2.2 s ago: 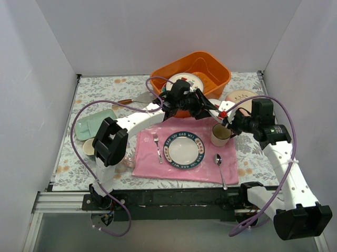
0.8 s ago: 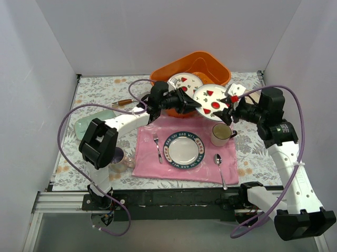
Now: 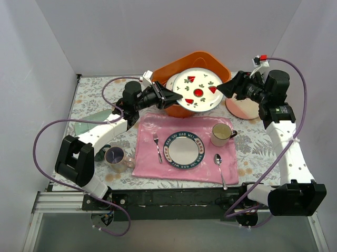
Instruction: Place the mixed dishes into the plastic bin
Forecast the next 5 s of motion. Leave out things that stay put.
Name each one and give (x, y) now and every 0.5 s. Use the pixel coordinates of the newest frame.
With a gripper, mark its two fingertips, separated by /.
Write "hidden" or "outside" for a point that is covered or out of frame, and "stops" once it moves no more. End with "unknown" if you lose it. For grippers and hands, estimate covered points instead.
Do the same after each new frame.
white watermelon-pattern plate: (198, 90) (197, 89) (195, 88) (192, 86) (190, 79) (190, 72) (191, 73) (190, 77) (188, 80) (187, 81) (186, 83)
robot's left gripper: (182, 98)/(182, 96) (181, 97)/(181, 96) (179, 97)/(180, 96) (171, 97)/(175, 88) (144, 92)/(152, 82) (139, 96)/(148, 86) (138, 96)/(148, 86) (138, 96)/(147, 86) (137, 97)/(146, 86) stops
robot's right gripper: (217, 86)/(227, 86) (213, 87)/(218, 90) (212, 88)/(213, 88) (207, 86)/(207, 86) (207, 79)/(207, 79) (206, 67)/(207, 67) (205, 70)/(206, 70) (204, 73)/(204, 74) (202, 76)/(202, 76) (200, 78)/(200, 78) (199, 79)/(200, 80)

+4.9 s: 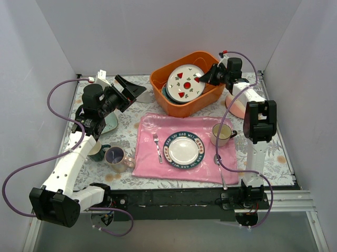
robot's left gripper: (135, 98)/(145, 88) (135, 99)/(145, 88) (135, 99)/(145, 88) (130, 95)/(142, 85) (130, 95)/(143, 86) (136, 100)/(147, 91) (138, 102)/(148, 93) stops
robot's right gripper: (199, 80)/(200, 80) (198, 81)/(201, 82) (196, 82)/(203, 82) (195, 80)/(205, 76) (201, 67)/(213, 54) (219, 93)/(233, 78) (240, 107)/(256, 98) (241, 112)/(255, 103) (240, 115)/(253, 105) (239, 117)/(249, 107) (236, 119)/(241, 112)

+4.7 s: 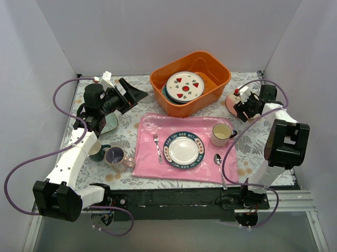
pink and cream plate: (244, 104) (245, 104) (246, 105) (246, 107) (246, 111) (242, 111) (240, 112) (240, 113) (239, 116) (236, 117) (241, 112)
robot's left gripper: (137, 102)/(147, 93) (137, 103)/(147, 93) (138, 103)/(147, 93) (156, 107)/(160, 94) (188, 106)/(195, 92) (213, 112)/(223, 99) (220, 117)/(232, 105) (216, 118)/(228, 107) (222, 117)/(230, 110) (226, 114)/(228, 112) (231, 107)/(232, 106)
robot's right gripper: (238, 116)/(246, 108) (236, 118)/(240, 113) (239, 114)/(239, 114) (241, 114)/(241, 114) (238, 115)/(238, 115) (236, 109)/(236, 109) (235, 111)/(235, 111) (234, 111)/(234, 111) (232, 114)/(232, 114) (231, 113)/(231, 113) (245, 101)/(247, 99)

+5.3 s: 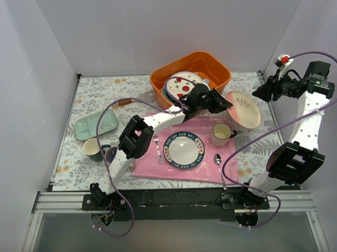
pink and cream plate: (243, 109) (228, 102) (214, 97) (211, 98) (207, 98) (203, 90) (201, 76) (192, 75) (188, 80) (186, 82) (187, 83)
robot's left gripper: (230, 107)/(232, 105) (214, 102)/(215, 100) (195, 97)/(196, 96) (193, 97)/(194, 96) (188, 96)/(189, 95) (175, 91)/(179, 85) (143, 92)/(151, 82) (130, 102)/(141, 90) (127, 105)/(138, 92) stops
robot's right gripper: (252, 93)/(257, 88) (254, 80)/(263, 74) (245, 84)/(252, 81) (224, 93)/(229, 93) (219, 98)/(220, 99) (217, 92)/(217, 93) (215, 73)/(215, 74) (205, 70)/(206, 71) (199, 80)/(200, 80) (196, 80)/(198, 81) (197, 80)/(201, 82)

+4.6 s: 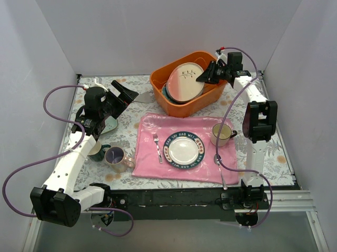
robot's left gripper: (126, 106)/(137, 93) (125, 106)/(136, 93) (124, 106)/(135, 93) (121, 109)/(134, 96) (112, 119)/(129, 110) (105, 121)/(119, 117) (108, 120)/(115, 119) (109, 122)/(115, 122) (106, 119)/(107, 119) (108, 108)/(109, 108) (124, 91)/(125, 91)
robot's right gripper: (196, 80)/(198, 80) (197, 81)/(202, 82) (197, 83)/(205, 83) (196, 85)/(206, 83) (194, 82)/(205, 76) (196, 75)/(205, 64) (195, 84)/(203, 73) stops

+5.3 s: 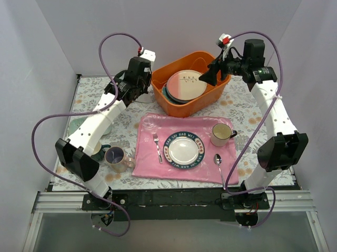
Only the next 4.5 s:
mint green divided rectangular plate: hidden (167, 85) (174, 87) (177, 88) (179, 89) (183, 83) (186, 79) (185, 81) (183, 84) (183, 85)
robot's left gripper: (139, 84)/(140, 84) (166, 94)/(167, 95) (178, 104)/(178, 106) (182, 104)/(183, 105) (185, 108)/(185, 109) (174, 87)/(189, 105) (142, 82)/(163, 84) (124, 103)/(139, 93) (121, 105)/(135, 93) (120, 107)/(133, 95)
robot's right gripper: (199, 78)/(207, 67) (199, 73)/(205, 66) (186, 83)/(195, 83) (185, 92)/(193, 94) (188, 94)/(188, 94) (194, 85)/(194, 85) (195, 79)/(195, 79) (193, 82)/(193, 82) (190, 83)/(192, 83) (190, 81)/(194, 81)

